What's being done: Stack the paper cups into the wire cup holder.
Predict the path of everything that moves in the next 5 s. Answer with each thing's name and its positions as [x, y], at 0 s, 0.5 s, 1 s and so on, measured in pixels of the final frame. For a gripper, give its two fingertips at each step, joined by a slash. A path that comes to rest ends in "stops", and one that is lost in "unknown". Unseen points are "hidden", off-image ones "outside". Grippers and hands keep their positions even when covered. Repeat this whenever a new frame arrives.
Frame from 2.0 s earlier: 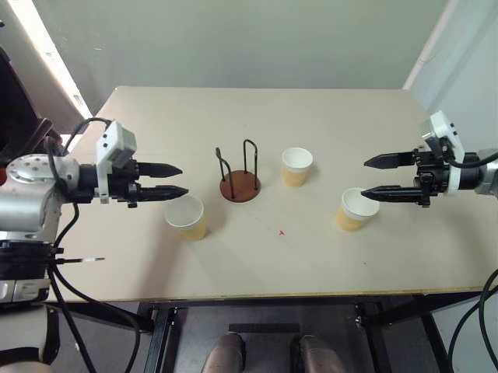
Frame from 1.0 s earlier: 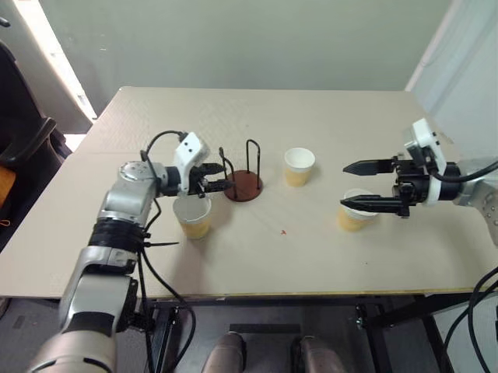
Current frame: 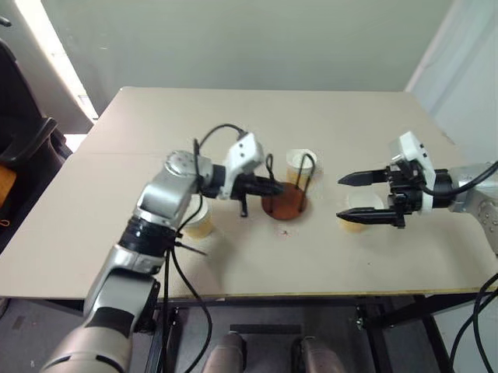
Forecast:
wire cup holder with brown base: [286, 191] [291, 222] [292, 230] [286, 232] stops
yellow and white paper cup: [358, 210] [358, 210] [358, 210] [358, 210] [358, 210] [360, 211] [328, 159] [301, 195] [288, 220] [285, 225] [285, 225]
yellow and white paper cup: [297, 167] [297, 167] [297, 167] [297, 167] [297, 167] [297, 167] [297, 167] [297, 167] [297, 167] [297, 167] [300, 155]
left gripper: [281, 186]/[283, 190] [289, 218]/[291, 224] [280, 227]/[284, 246] [259, 212]/[265, 246] [249, 192]/[259, 227] [241, 180]/[254, 215] [231, 180]/[242, 216] [233, 187]/[244, 225] [229, 184]/[242, 220] [226, 163]/[244, 191] [229, 163]/[248, 191]
right gripper: [338, 182]/[336, 214] [344, 195]/[341, 229] [347, 197]/[345, 230] [352, 200]/[350, 230] [353, 210]/[349, 227] [358, 214]/[352, 222] [339, 160]/[328, 176] [310, 199]/[305, 212] [299, 196]/[316, 230] [292, 156]/[300, 190] [297, 142]/[295, 170]

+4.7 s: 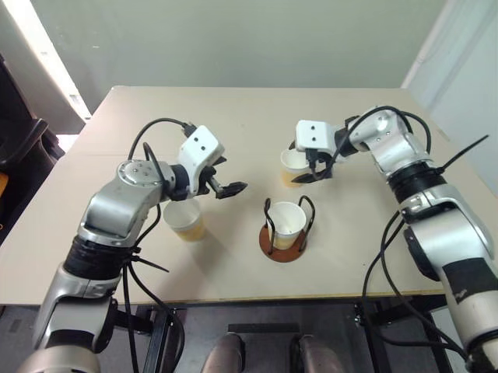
yellow and white paper cup: [297, 167] [302, 147] [307, 127] [295, 182] [293, 190] [290, 199] [286, 210] [283, 218] stops
yellow and white paper cup: [187, 218] [187, 218] [187, 218] [187, 218] [187, 218] [187, 218] [187, 218] [187, 218] [187, 218] [187, 218] [215, 186]
left gripper: [227, 159]/[248, 185] [230, 165]/[247, 195] [232, 171]/[246, 206] [234, 194]/[242, 233] [237, 197]/[245, 236] [223, 201]/[228, 241] [206, 205]/[205, 247] [188, 220]/[182, 262] [183, 220]/[180, 260] [179, 220]/[178, 257] [209, 188]/[216, 215]
right gripper: [289, 149]/[291, 181] [303, 138]/[297, 163] [317, 127]/[303, 145] [305, 186]/[298, 205] [301, 196]/[297, 211] [288, 186]/[289, 209] [272, 173]/[279, 208] [266, 173]/[277, 216] [274, 173]/[281, 216] [281, 173]/[285, 217] [314, 173]/[317, 216]

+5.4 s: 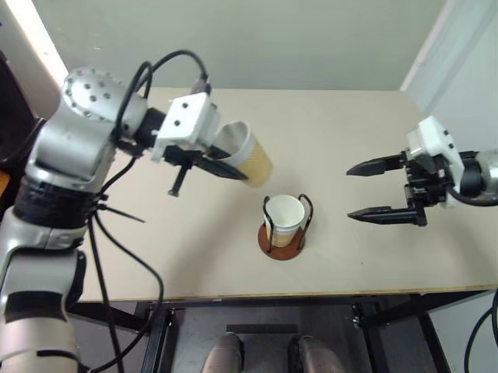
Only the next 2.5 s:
yellow and white paper cup: [244, 154] [282, 170] [283, 181] [285, 193] [288, 207] [289, 213]
left gripper: [236, 158]/[248, 179] [274, 172]/[280, 192] [273, 184]/[277, 204] [280, 184]/[271, 208] [289, 183]/[263, 213] [282, 178]/[253, 214]
right gripper: [345, 173]/[347, 215] [354, 173]/[350, 215] [362, 173]/[354, 214] stops

